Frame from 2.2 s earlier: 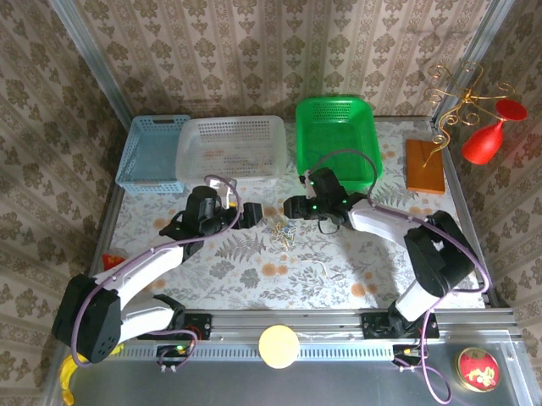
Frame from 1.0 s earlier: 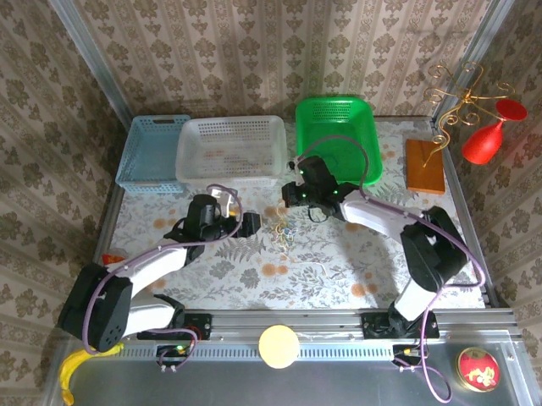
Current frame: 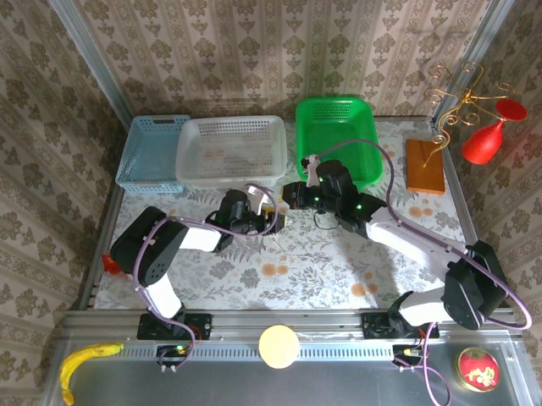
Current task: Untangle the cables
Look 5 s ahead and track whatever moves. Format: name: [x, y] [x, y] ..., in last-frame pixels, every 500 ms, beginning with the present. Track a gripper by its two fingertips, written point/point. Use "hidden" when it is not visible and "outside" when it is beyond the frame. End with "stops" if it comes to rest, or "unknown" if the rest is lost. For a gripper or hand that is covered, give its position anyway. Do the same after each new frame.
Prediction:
yellow cable: [280, 211] [287, 167] [290, 141] [267, 145] [241, 144] [241, 155] [242, 162] stops
yellow cable: [274, 230] [272, 237] [272, 238] [270, 238] [270, 238] [270, 238] [270, 238] [270, 238] [270, 238] [270, 238] [278, 241]
robot's left gripper: [276, 212]/[286, 217] [272, 228]/[277, 230] [267, 218]/[283, 225] [244, 204]/[266, 212] [207, 194]/[233, 194] [197, 178]/[223, 175] [218, 188]/[242, 186] [242, 210]/[268, 213] [243, 214]/[270, 220] [245, 213]/[271, 220] [255, 217]/[280, 226]
robot's right gripper: [281, 191]/[282, 191] [303, 131]/[303, 131] [303, 107]/[304, 107] [276, 116]/[277, 116] [246, 109]/[246, 109] [236, 124]/[249, 127] [269, 160]/[282, 162] [301, 234]/[315, 237] [296, 248]/[308, 255] [292, 249]/[305, 258] [299, 249]/[299, 249]

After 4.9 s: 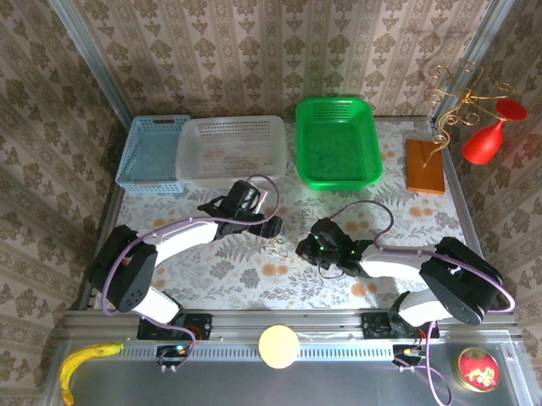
long white cable: [303, 255] [313, 222] [324, 188] [309, 184] [308, 208] [312, 206] [319, 207] [325, 203] [344, 191] [362, 180] [393, 168]
white cable: [276, 235] [303, 238] [330, 241] [268, 226] [283, 239] [284, 241] [286, 238] [287, 235] [292, 225] [296, 215] [293, 217]
blue cable: [274, 233] [303, 239] [331, 244] [265, 228] [278, 238] [279, 238] [280, 235] [282, 231] [288, 223] [293, 215] [291, 213]
yellow cable: [272, 240] [304, 243] [335, 245] [264, 230] [282, 244] [283, 244] [285, 242] [283, 240] [278, 233] [272, 227] [264, 228]
white cable: [275, 239] [303, 242] [330, 244] [267, 229] [284, 242] [285, 242] [287, 240] [287, 238] [289, 229] [292, 220] [290, 221]
robot's left gripper: [251, 216]/[277, 224] [252, 221]/[278, 230] [246, 224]/[272, 233] [250, 217]/[275, 229] [250, 220]/[273, 233] [255, 227]/[276, 241] [262, 236]/[279, 251] [271, 233]/[285, 246] [279, 238]/[279, 238] [266, 230]/[266, 231] [252, 224]/[252, 224]
robot's right gripper: [298, 250]/[299, 251] [300, 218]/[301, 218] [316, 169]/[316, 169] [312, 175]/[312, 175] [310, 196]/[310, 196] [321, 192]/[321, 192] [329, 190]/[329, 190] [331, 191]/[331, 191] [352, 180]/[352, 181] [381, 162]/[381, 162] [412, 155]/[412, 155]

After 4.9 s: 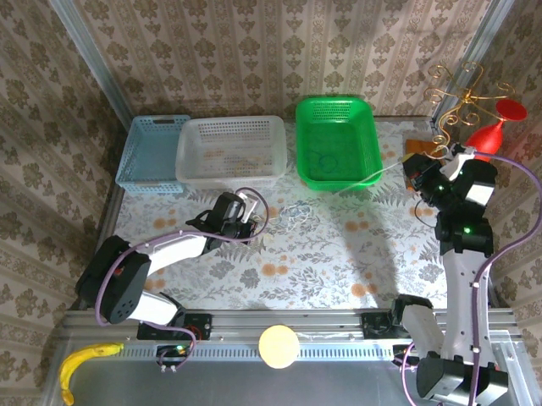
long white cable: [390, 167] [406, 168] [366, 174] [349, 177] [334, 175] [322, 178] [316, 180] [310, 182] [309, 183] [313, 197] [306, 199]
white cable: [297, 214] [276, 227] stops
blue cable: [296, 211] [273, 224] stops
yellow cable: [265, 226] [260, 236] stops
white cable: [294, 219] [275, 231] stops
robot's left gripper: [253, 224]/[253, 224] [255, 230]/[255, 230] [253, 226]/[272, 237] [250, 200]/[275, 216] [265, 174]/[289, 189] [272, 178]/[294, 187] [272, 188]/[292, 195] [279, 196]/[293, 201] [285, 200]/[294, 203] [289, 199]/[289, 199] [265, 158]/[266, 158]
robot's right gripper: [405, 157]/[406, 157] [405, 147]/[405, 147] [369, 156]/[369, 157] [361, 158]/[361, 158] [343, 163]/[343, 163] [326, 169]/[326, 169] [315, 174]/[315, 174] [311, 176]/[312, 176] [311, 176]/[311, 176] [315, 188]/[316, 188] [323, 214]/[324, 214]

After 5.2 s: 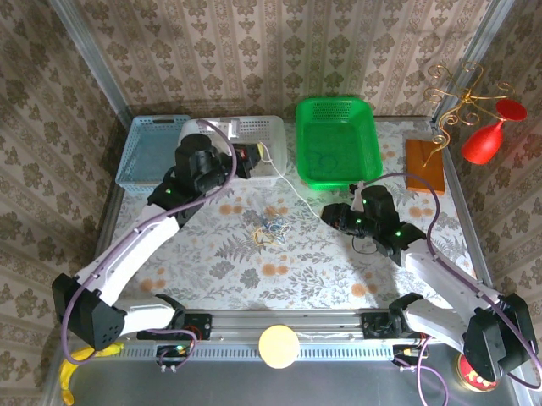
long white cable: [301, 196] [194, 134] [185, 136] [176, 138] [168, 140] [159, 154] stops
white cable: [279, 228] [279, 228] [279, 228] [279, 228] [279, 228] [279, 228] [279, 228] [278, 228] [278, 224] [279, 217] [281, 215]
blue cable: [274, 227] [274, 227] [274, 227] [274, 227] [274, 227] [274, 227] [274, 227] [274, 227] [275, 223] [278, 216] [279, 213]
yellow cable: [264, 237] [264, 237] [264, 237] [264, 237] [264, 237] [264, 237] [264, 237] [264, 237] [268, 234] [276, 230] [280, 231]
white cable: [278, 233] [278, 233] [278, 233] [278, 233] [278, 233] [278, 233] [278, 233] [278, 233] [278, 230] [279, 224] [283, 223]
robot's left gripper: [260, 146]/[260, 146] [196, 93]/[196, 93] [135, 64]/[136, 64] [131, 65]/[131, 65] [149, 130]/[156, 129] [137, 134]/[165, 127] [149, 127]/[178, 119] [211, 188]/[239, 185] [225, 198]/[253, 196] [245, 202]/[271, 204] [254, 214]/[280, 216]
robot's right gripper: [321, 213]/[326, 216] [319, 211]/[331, 217] [318, 212]/[332, 218] [320, 216]/[334, 221] [322, 217]/[336, 222] [322, 218]/[336, 223] [313, 216]/[327, 221] [290, 216]/[302, 219] [286, 222]/[286, 222] [282, 208]/[283, 208] [282, 199]/[283, 199]

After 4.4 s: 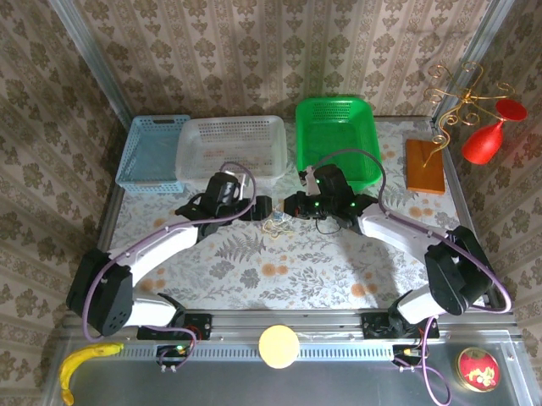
white cable: [279, 217] [281, 215] [282, 213] [281, 215] [281, 211] [278, 204] [273, 197] [270, 195] [270, 198] stops
blue cable: [278, 217] [279, 213] [280, 211] [279, 217] [279, 231] [279, 239] stops
yellow cable: [275, 229] [279, 231] [281, 233] [275, 236] [272, 243] [272, 248] stops
white cable: [279, 224] [282, 223] [284, 224] [280, 229] [285, 246] [289, 259] [290, 263] stops
robot's left gripper: [241, 202]/[268, 203] [254, 210]/[279, 213] [250, 213]/[276, 215] [239, 208]/[266, 211] [261, 216]/[286, 221] [250, 209]/[276, 213] [232, 202]/[258, 204] [226, 200]/[253, 201] [235, 180]/[258, 179] [249, 174]/[266, 171] [265, 174]/[271, 173]
robot's right gripper: [282, 208]/[283, 208] [283, 202]/[283, 203] [282, 191]/[282, 191] [282, 200]/[282, 200] [281, 197]/[282, 197] [285, 184]/[285, 184] [287, 186]/[287, 186] stops

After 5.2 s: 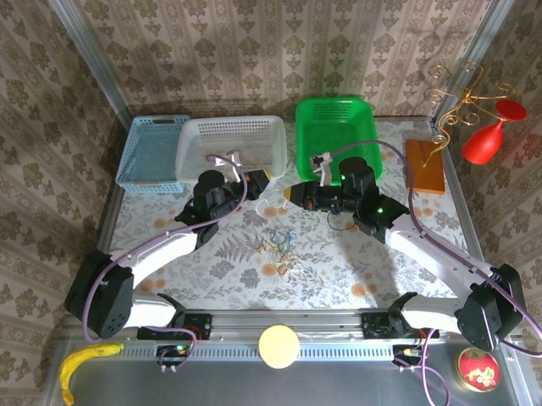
white cable: [271, 200] [255, 164] [173, 129] [157, 150] [165, 166] [161, 170] stops
blue cable: [280, 241] [280, 241] [280, 241] [280, 241] [280, 241] [280, 241] [280, 241] [280, 241] [280, 241] [273, 233] [277, 229]
yellow cable: [274, 251] [274, 251] [274, 251] [274, 251] [274, 251] [274, 251] [274, 251] [274, 251] [274, 251] [271, 225] [277, 218]
white cable: [290, 265] [290, 265] [290, 265] [290, 265] [290, 265] [290, 265] [290, 265] [290, 265] [290, 265] [274, 246] [283, 233]
robot's left gripper: [269, 172]/[269, 172] [245, 132]/[245, 132] [155, 87]/[155, 87] [132, 116]/[133, 116] [141, 140]/[148, 137] [135, 146]/[159, 136] [174, 143]/[199, 136] [209, 195]/[233, 189] [216, 199]/[240, 193] [220, 196]/[244, 191] [239, 199]/[261, 196]
robot's right gripper: [285, 194]/[285, 194] [288, 214]/[297, 217] [293, 214]/[304, 217] [296, 218]/[309, 220] [298, 219]/[310, 222] [298, 221]/[311, 223] [290, 226]/[304, 227] [273, 241]/[287, 242] [271, 242]/[271, 242] [275, 212]/[275, 212] [280, 206]/[280, 206]

